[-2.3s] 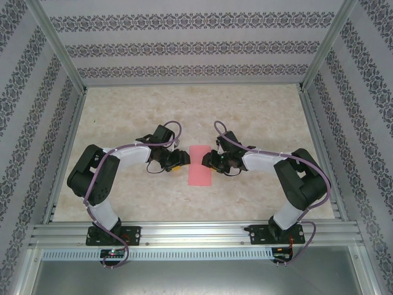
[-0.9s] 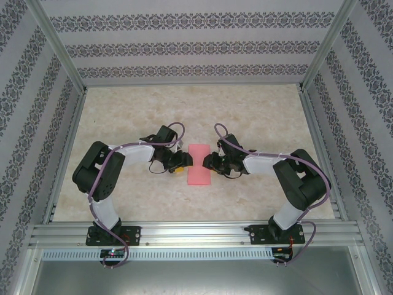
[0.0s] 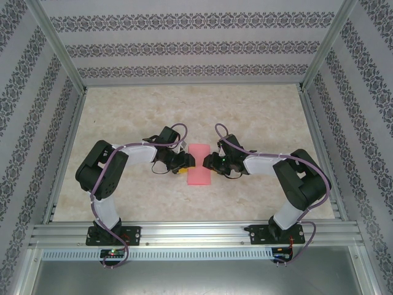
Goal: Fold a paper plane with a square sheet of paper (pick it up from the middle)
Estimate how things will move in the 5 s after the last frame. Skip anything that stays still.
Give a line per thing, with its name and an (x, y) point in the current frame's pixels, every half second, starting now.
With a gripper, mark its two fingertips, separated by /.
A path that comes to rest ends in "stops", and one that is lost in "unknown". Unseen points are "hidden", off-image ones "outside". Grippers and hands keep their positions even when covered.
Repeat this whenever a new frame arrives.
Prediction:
robot's left gripper: (188, 171)/(195, 167) (189, 170)/(196, 167) (189, 170)/(196, 166) (190, 167)/(196, 164) (191, 167)/(197, 164) (193, 164)/(199, 160) (197, 162)/(202, 158) (197, 161)/(203, 157) (197, 161)/(203, 157) (197, 161)/(202, 158) (182, 153)/(191, 147)
robot's right gripper: (204, 166)/(209, 169) (204, 166)/(209, 169) (204, 166)/(209, 169) (204, 166)/(209, 169) (204, 166)/(209, 169) (205, 161)/(214, 166) (198, 171)/(210, 168) (184, 182)/(195, 173) (188, 180)/(196, 174) (195, 175)/(196, 174) (195, 174)/(195, 174)

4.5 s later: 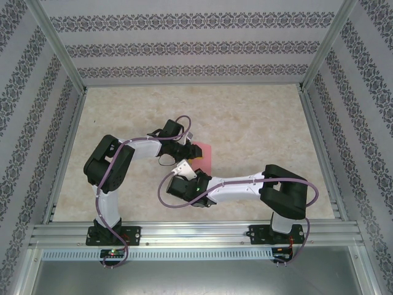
robot's left gripper: (197, 161)/(202, 158) (182, 153)/(191, 147) (173, 160)/(180, 156) (179, 167)/(185, 164) (183, 168)/(194, 162) (190, 164)/(199, 157) (195, 160)/(200, 156) (197, 159)/(202, 155) (198, 158)/(202, 155) (198, 158)/(202, 154) (188, 159)/(197, 154)
robot's right gripper: (195, 175)/(196, 174) (195, 174)/(195, 174) (196, 174)/(196, 174) (200, 170)/(200, 170) (201, 170)/(202, 170) (200, 170)/(201, 170) (195, 173)/(202, 171) (188, 182)/(200, 173) (189, 179)/(199, 171) (194, 174)/(196, 173) (198, 173)/(198, 173)

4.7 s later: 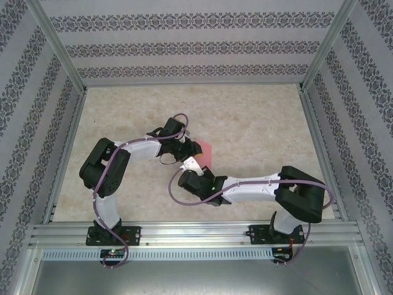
robot's left gripper: (197, 158)/(202, 154) (183, 156)/(193, 151) (185, 163)/(192, 160) (186, 170)/(194, 167) (189, 169)/(201, 162) (196, 166)/(204, 159) (202, 158)/(202, 158) (196, 164)/(196, 164) stops
robot's right gripper: (196, 173)/(196, 173) (198, 174)/(198, 174) (201, 169)/(201, 169) (206, 168)/(206, 168) (205, 168)/(205, 168) (204, 170)/(204, 170) (206, 167)/(213, 166) (207, 168)/(215, 167) (188, 188)/(200, 178) (189, 185)/(198, 176) (195, 179)/(195, 179)

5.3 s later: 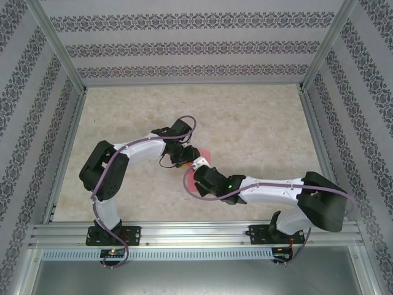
robot's left gripper: (188, 165)/(197, 162) (180, 163)/(189, 160) (186, 173)/(192, 172) (193, 181)/(197, 181) (192, 183)/(195, 183) (192, 183)/(195, 183) (190, 181)/(193, 181) (189, 181)/(192, 181) (189, 181)/(192, 181) (189, 175)/(194, 175) (199, 164)/(202, 162)
robot's right gripper: (199, 178)/(200, 178) (201, 174)/(201, 174) (202, 173)/(202, 173) (204, 173)/(204, 173) (202, 169)/(202, 169) stops

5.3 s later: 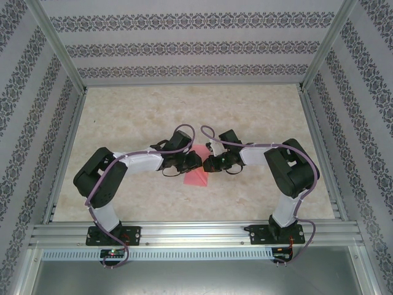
robot's right gripper: (202, 169)/(203, 169) (202, 169)/(202, 169) (202, 169)/(202, 169) (199, 169)/(203, 169) (202, 166)/(203, 166) (199, 176)/(199, 176) (199, 179)/(200, 179) (203, 181)/(203, 181) (201, 182)/(202, 183) (203, 184)/(204, 184) (209, 188)/(210, 188)

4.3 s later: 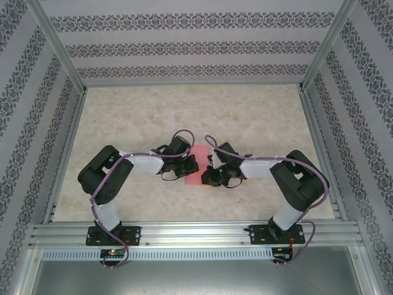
robot's left gripper: (196, 171)/(197, 170) (196, 171)/(197, 170) (196, 171)/(197, 171) (196, 171)/(197, 170) (196, 171)/(199, 170) (196, 171)/(196, 170) (192, 166)/(192, 166) (187, 163)/(188, 163) (179, 156)/(179, 156) (192, 162)/(193, 162) (196, 171)/(196, 170)

